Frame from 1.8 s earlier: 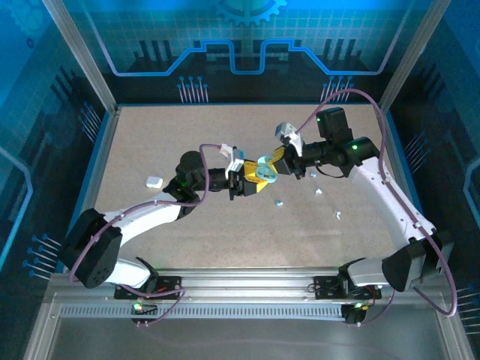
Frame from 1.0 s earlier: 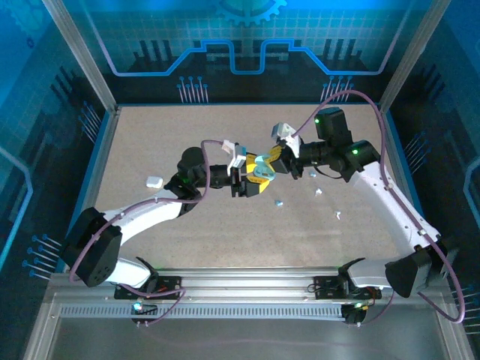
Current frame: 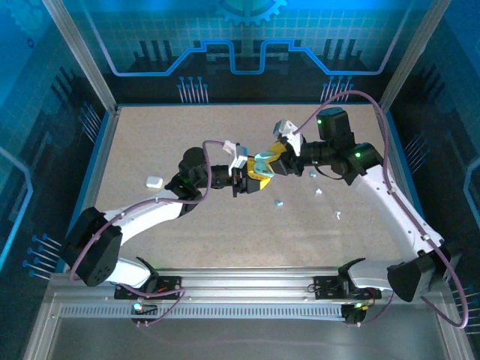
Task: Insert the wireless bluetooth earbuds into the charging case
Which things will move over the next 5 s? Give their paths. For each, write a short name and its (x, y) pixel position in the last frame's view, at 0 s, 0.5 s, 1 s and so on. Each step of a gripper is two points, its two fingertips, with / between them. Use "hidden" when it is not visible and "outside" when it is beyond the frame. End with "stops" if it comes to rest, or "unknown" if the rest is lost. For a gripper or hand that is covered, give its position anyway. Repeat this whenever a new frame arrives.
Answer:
teal charging case: (264, 166) (258, 163) (253, 161) (248, 159) (248, 160) (248, 160) (248, 160) (247, 159) (239, 157) (233, 156) (235, 157)
teal earbud: (279, 202) (279, 202) (279, 202) (279, 202) (279, 202) (279, 203) (280, 203) (278, 200) (270, 182) (264, 167) (263, 163)
robot's left gripper: (267, 168)/(269, 177) (261, 166)/(264, 175) (255, 160)/(260, 170) (250, 159)/(255, 169) (250, 159)/(255, 170) (250, 159)/(255, 170) (250, 160)/(255, 170) (250, 160)/(255, 170) (247, 160)/(252, 170) (234, 156)/(239, 165) (235, 158)/(241, 166)
robot's right gripper: (266, 162)/(269, 154) (298, 136)/(311, 133) (287, 184)/(296, 186) (271, 195)/(279, 193) (271, 201)/(278, 199) (273, 202)/(279, 201) (274, 203)/(280, 201) (275, 203)/(279, 201) (267, 186)/(271, 187) (261, 161)/(262, 163) (262, 155)/(262, 157)

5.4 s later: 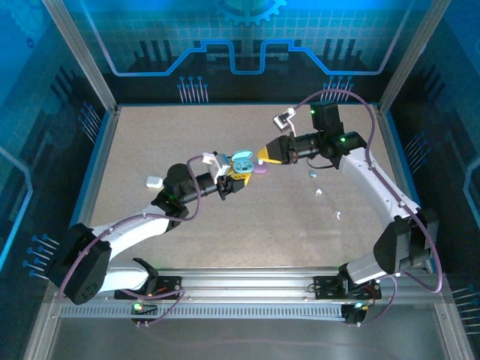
teal earbud: (260, 161) (257, 164) (255, 166) (253, 166) stops
robot's right gripper: (259, 156)/(259, 157) (256, 159)/(257, 160) (254, 160)/(255, 161) (253, 160)/(254, 160) (252, 161)/(255, 161) (252, 161)/(256, 161) (271, 154)/(277, 151) (312, 158)/(320, 161) (308, 164)/(316, 165) (309, 170)/(316, 170) (308, 172)/(314, 172)

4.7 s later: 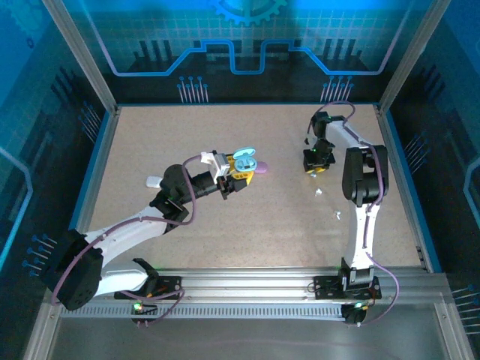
teal earbud: (313, 174) (313, 174) (313, 174) (304, 179) (282, 183) (272, 171) (266, 164) (261, 164) (257, 165) stops
robot's left gripper: (247, 161)/(252, 171) (247, 161)/(252, 171) (247, 161)/(252, 171) (247, 160)/(252, 170) (246, 159)/(251, 169) (244, 158)/(250, 168) (249, 159)/(256, 167) (254, 160)/(261, 168) stops
robot's right gripper: (309, 172)/(316, 171) (308, 173)/(314, 172) (309, 172)/(313, 172) (300, 176)/(304, 175) (276, 182)/(279, 184) (269, 163)/(271, 165) (264, 156)/(265, 158) (257, 159)/(259, 160) (253, 158)/(255, 158) stops

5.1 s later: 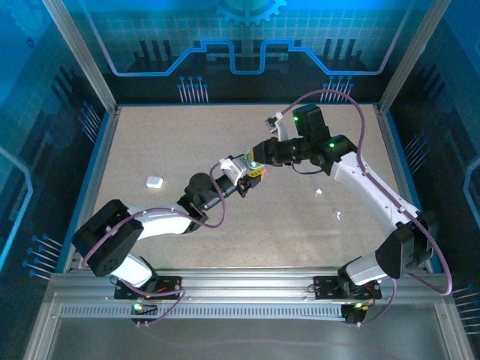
robot's right gripper: (250, 157)/(252, 158) (250, 157)/(253, 158) (250, 157)/(253, 157) (249, 157)/(254, 156) (249, 156)/(256, 155) (258, 152)/(266, 148) (281, 138)/(300, 136) (283, 127)/(296, 140) (269, 137)/(280, 147) (257, 151)/(269, 157) (262, 157)/(271, 163)

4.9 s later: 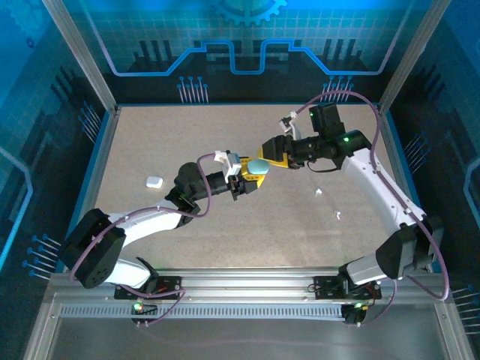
teal charging case: (258, 166) (256, 163) (255, 161) (255, 160) (264, 158) (284, 163) (281, 173) (278, 168) stops
robot's left gripper: (259, 164)/(263, 174) (257, 158)/(261, 167) (258, 159)/(262, 168) (257, 159)/(262, 169) (252, 153)/(262, 172) (236, 147)/(254, 167) (215, 146)/(238, 155) (205, 147)/(229, 154) (205, 148)/(229, 155) (189, 154)/(211, 153) (152, 169)/(174, 158)
robot's right gripper: (259, 156)/(269, 161) (263, 159)/(268, 167) (257, 159)/(260, 166) (257, 161)/(259, 164) (268, 155)/(270, 158) (286, 165)/(290, 169) (281, 170)/(285, 173) (277, 166)/(283, 171) (277, 167)/(285, 172) (282, 156)/(293, 161) (282, 150)/(294, 154)

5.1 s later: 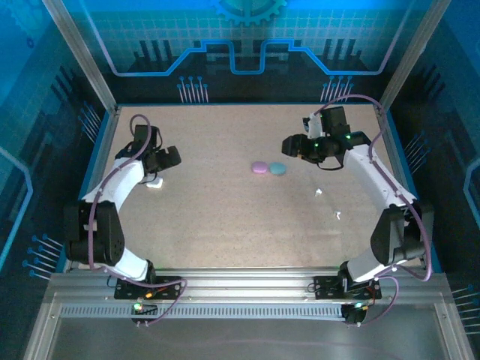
white charging case: (155, 182) (155, 182) (155, 182) (158, 183) (187, 182) (238, 193) (242, 215) stops
robot's left gripper: (149, 167)/(173, 158) (141, 178)/(165, 176) (144, 181)/(165, 180) (149, 183)/(165, 183) (175, 180)/(189, 180) (228, 189)/(242, 191) (235, 213)/(249, 216) (234, 212)/(251, 216) (223, 201)/(240, 201) (203, 189)/(220, 185) (200, 189)/(218, 185)
robot's right gripper: (282, 150)/(295, 154) (284, 154)/(297, 159) (284, 156)/(297, 161) (284, 158)/(297, 162) (285, 164)/(299, 169) (291, 164)/(304, 170) (291, 173)/(303, 179) (287, 175)/(300, 180) (262, 194)/(275, 193) (243, 223)/(252, 209) (243, 224)/(247, 210)

